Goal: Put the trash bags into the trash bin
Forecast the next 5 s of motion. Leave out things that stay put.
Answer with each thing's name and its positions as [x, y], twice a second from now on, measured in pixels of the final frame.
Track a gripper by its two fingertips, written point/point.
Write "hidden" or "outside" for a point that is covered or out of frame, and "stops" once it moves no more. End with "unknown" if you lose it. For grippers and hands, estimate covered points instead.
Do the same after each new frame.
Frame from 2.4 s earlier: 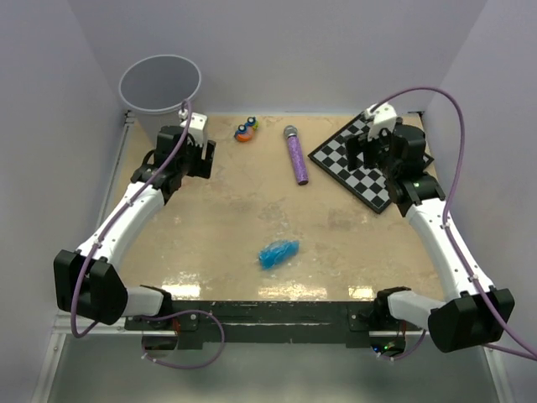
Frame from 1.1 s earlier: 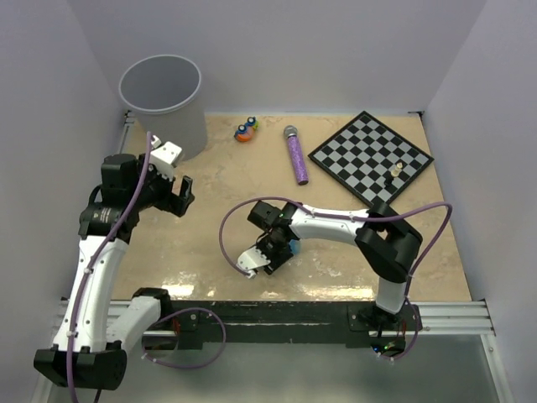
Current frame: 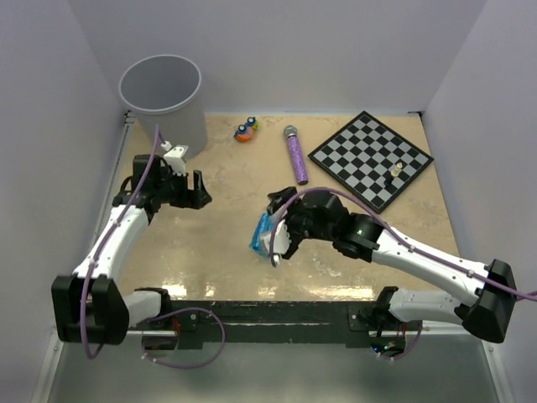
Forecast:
blue plastic trash bag: [266, 234] [266, 234] [262, 234] [253, 234] [253, 235] [255, 237] [250, 238] [244, 208] [257, 195] [265, 192] [276, 181]
blue roll of trash bags: [261, 233] [261, 233] [261, 233] [259, 233] [258, 234] [257, 235] [255, 237] [224, 217] [205, 210] [201, 209] [211, 210]
robot's left gripper: [190, 195]/[211, 199] [203, 218]/[220, 215] [199, 220]/[217, 219] [182, 218]/[201, 214] [173, 217]/[193, 212] [173, 218]/[193, 212] [170, 219]/[191, 212] [184, 227]/[202, 221] [187, 214]/[205, 208] [184, 211]/[203, 207] [190, 209]/[209, 206]
robot's right gripper: [278, 225]/[268, 196] [268, 205]/[287, 189] [262, 240]/[276, 235] [230, 235]/[230, 235] [224, 209]/[244, 195] [239, 233]/[261, 221] [249, 230]/[251, 230] [240, 200]/[240, 200] [288, 172]/[288, 172] [311, 169]/[311, 169] [307, 147]/[307, 146]

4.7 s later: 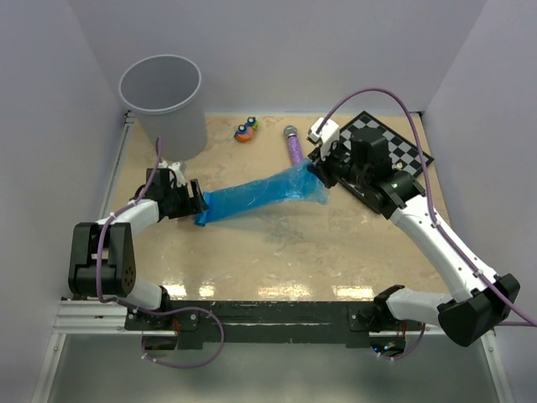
blue plastic trash bag: [267, 192] [281, 175] [294, 170] [303, 170] [303, 171] [302, 173] [294, 175] [289, 176] [286, 176] stops
blue roll of trash bags: [202, 209] [216, 211] [214, 211] [192, 205] [144, 192] [147, 191] hidden hidden [147, 191] stops
robot's left gripper: [189, 212]/[208, 208] [190, 209]/[209, 205] [207, 204]/[223, 206] [200, 199]/[203, 200] [143, 177]/[146, 177] [134, 177]/[152, 181] [228, 141]/[242, 160] [268, 150]/[276, 164] [277, 155]/[281, 162] [276, 158]/[276, 158] [267, 159]/[267, 159]
robot's right gripper: [308, 166]/[308, 166] [307, 147]/[307, 147] [321, 145]/[321, 145] [331, 146]/[331, 146] [330, 147]/[330, 147] [327, 151]/[327, 151] [305, 154]/[305, 154] [294, 156]/[294, 156] [294, 154]/[294, 154] [287, 157]/[287, 156] [292, 163]/[302, 151]

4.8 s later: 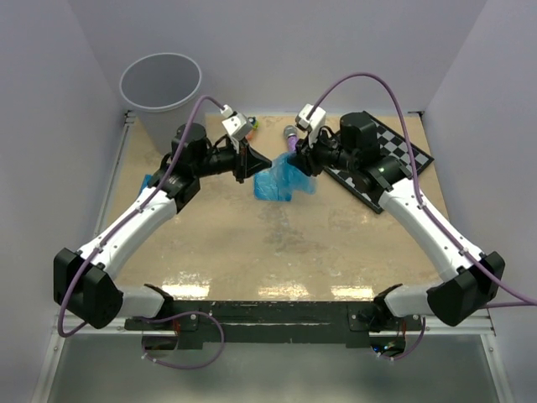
blue plastic trash bag: [284, 178] [283, 175] [270, 174] [263, 185] [264, 185] [263, 184] [258, 176] [253, 160] [261, 165] [263, 158] [266, 161]
robot's left gripper: [271, 162]/[271, 162] [252, 154]/[252, 154] [228, 145]/[228, 145] [233, 151]/[233, 151] [232, 151]/[232, 151] [233, 151]/[233, 151] [195, 130]/[217, 144] [237, 168]/[249, 176] [246, 150]/[254, 152] [238, 158]/[238, 158] [216, 151]/[216, 151]
robot's right gripper: [288, 160]/[293, 153] [299, 166]/[308, 156] [301, 182]/[311, 166] [276, 182]/[287, 157] [259, 176]/[269, 157] [263, 169]/[268, 160] [255, 151]/[255, 151] [255, 131]/[255, 131] [260, 138]/[260, 138] [272, 133]/[272, 133] [310, 134]/[310, 134]

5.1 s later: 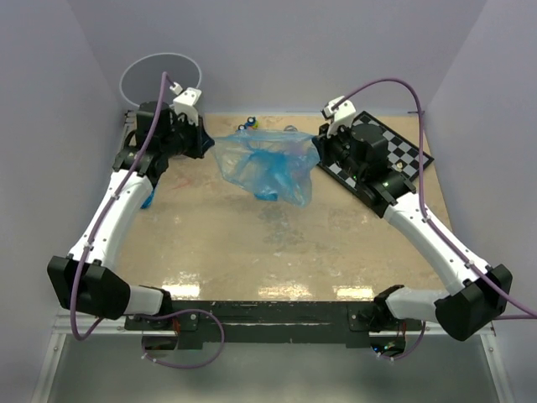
blue plastic trash bag: [268, 164] [271, 164] [275, 166] [278, 164] [278, 152] [275, 153] [263, 171] [261, 172] [266, 177] [263, 176] [262, 176]
robot's left gripper: [213, 140]/[213, 140] [204, 138]/[229, 145] [233, 188]/[248, 184] [255, 184]/[266, 178] [236, 166]/[236, 166] [219, 150]/[219, 150] [224, 146]/[224, 146] [224, 145]/[224, 145] [230, 152]/[230, 152] [216, 163]/[234, 169] [237, 177]/[243, 177]
robot's right gripper: [314, 138]/[314, 138] [308, 139]/[308, 139] [301, 137]/[301, 137] [298, 137]/[298, 137] [323, 128]/[324, 128] [331, 145]/[332, 145] [300, 168]/[321, 151] [284, 177]/[300, 152] [279, 168]/[294, 153] [276, 156]/[277, 156] [273, 156]/[274, 156]

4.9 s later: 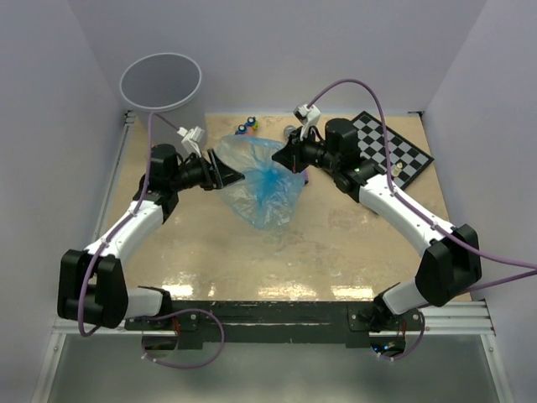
blue plastic trash bag: [261, 179] [267, 156] [268, 146] [277, 164] [272, 70] [293, 133] [288, 193] [284, 188] [275, 93] [279, 52] [294, 189]
robot's left gripper: [234, 176]/[243, 176] [222, 146]/[222, 146] [228, 122]/[228, 122] [239, 157]/[239, 157] [223, 36]/[223, 36] [287, 151]/[287, 151] [252, 208]/[252, 208] [232, 173]/[232, 173] [242, 64]/[242, 64] outside [248, 252]/[248, 252]
robot's right gripper: [273, 156]/[273, 156] [314, 135]/[314, 135] [304, 120]/[304, 120] [303, 138]/[303, 138] [309, 31]/[309, 31] [294, 156]/[294, 156] [312, 194]/[312, 194] [330, 156]/[330, 156] [296, 65]/[296, 65] [332, 18]/[332, 17] [317, 228]/[317, 228]

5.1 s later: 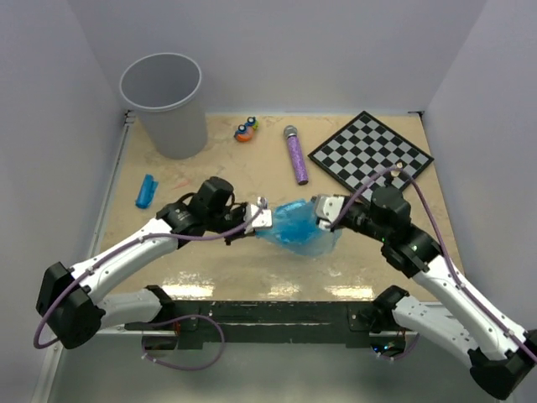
blue plastic trash bag: [299, 228] [277, 158] [276, 92] [279, 228] [288, 223] [293, 179] [284, 180] [282, 179] [272, 173] [249, 160] [247, 165]
robot's left gripper: [255, 233]/[255, 233] [243, 126]/[243, 126] [243, 41]/[243, 41] [240, 253]/[240, 253] [254, 218]/[255, 220] [248, 200]/[253, 215] [242, 159]/[255, 191] [257, 163]/[265, 181] [253, 156]/[253, 156] [233, 153]/[233, 153] [225, 156]/[225, 156]
robot's right gripper: [311, 198]/[311, 198] [308, 107]/[308, 107] [310, 41]/[310, 41] [322, 237]/[322, 237] [313, 185]/[313, 185] [307, 139]/[307, 139] [294, 138]/[294, 138] [285, 140]/[285, 140] [295, 137]/[319, 123] [282, 175]/[299, 163] [264, 172]/[276, 167]

